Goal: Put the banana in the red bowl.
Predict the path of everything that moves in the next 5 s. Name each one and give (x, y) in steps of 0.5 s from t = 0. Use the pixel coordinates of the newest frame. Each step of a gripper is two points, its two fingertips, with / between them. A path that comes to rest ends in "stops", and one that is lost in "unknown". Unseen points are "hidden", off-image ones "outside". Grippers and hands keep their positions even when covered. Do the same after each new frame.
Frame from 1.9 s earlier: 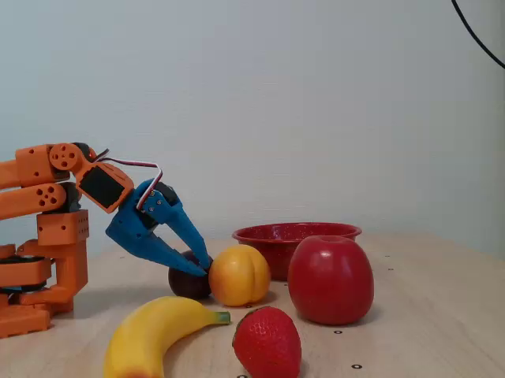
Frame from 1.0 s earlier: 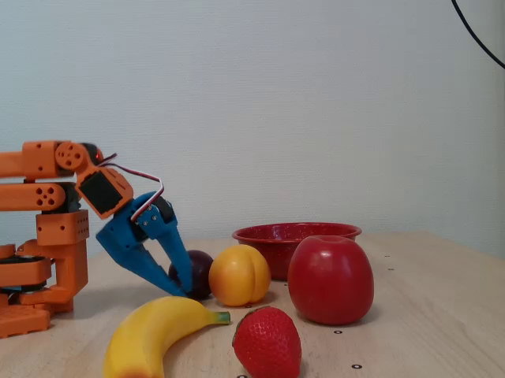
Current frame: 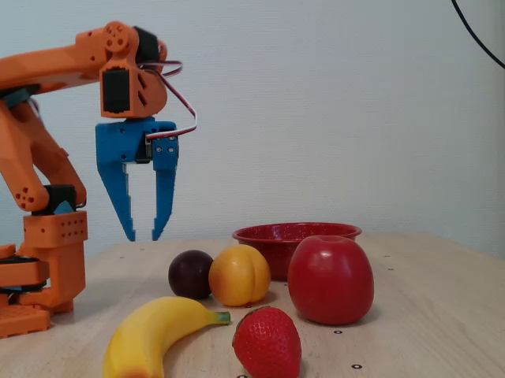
blue robot gripper: (133, 240)/(155, 240) (100, 261)/(197, 241) (74, 284)/(223, 248) (66, 309)/(227, 274) (69, 339)/(236, 308) (74, 362)/(241, 325) (80, 369)/(245, 328) (86, 369)/(233, 342) (92, 369)/(220, 355) (109, 365)/(208, 362) (118, 369)/(185, 367)

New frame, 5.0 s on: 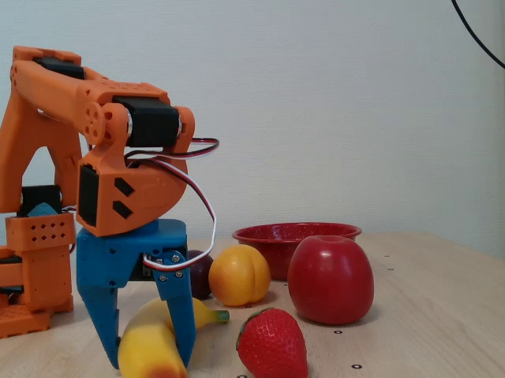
yellow banana: (161, 337) (153, 334) (147, 299) (187, 226) (242, 146) (266, 152) (291, 168) (316, 201) (333, 219) stops
blue robot gripper: (118, 369)/(185, 367) (107, 361)/(172, 369) (102, 310)/(165, 322) (143, 248)/(205, 254) (214, 178)/(261, 165) (248, 185)/(276, 158) (268, 194)/(286, 163) (269, 210)/(287, 186) (269, 207)/(281, 192) (255, 203)/(259, 195) (230, 230)/(234, 221)

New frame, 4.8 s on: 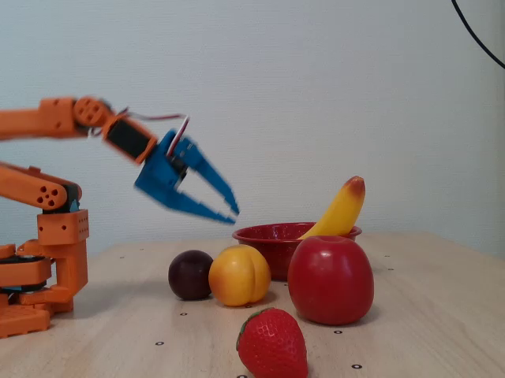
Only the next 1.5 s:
blue robot gripper: (234, 223)/(238, 213) (225, 240)/(228, 231) (215, 258)/(218, 249) (205, 275)/(208, 267)

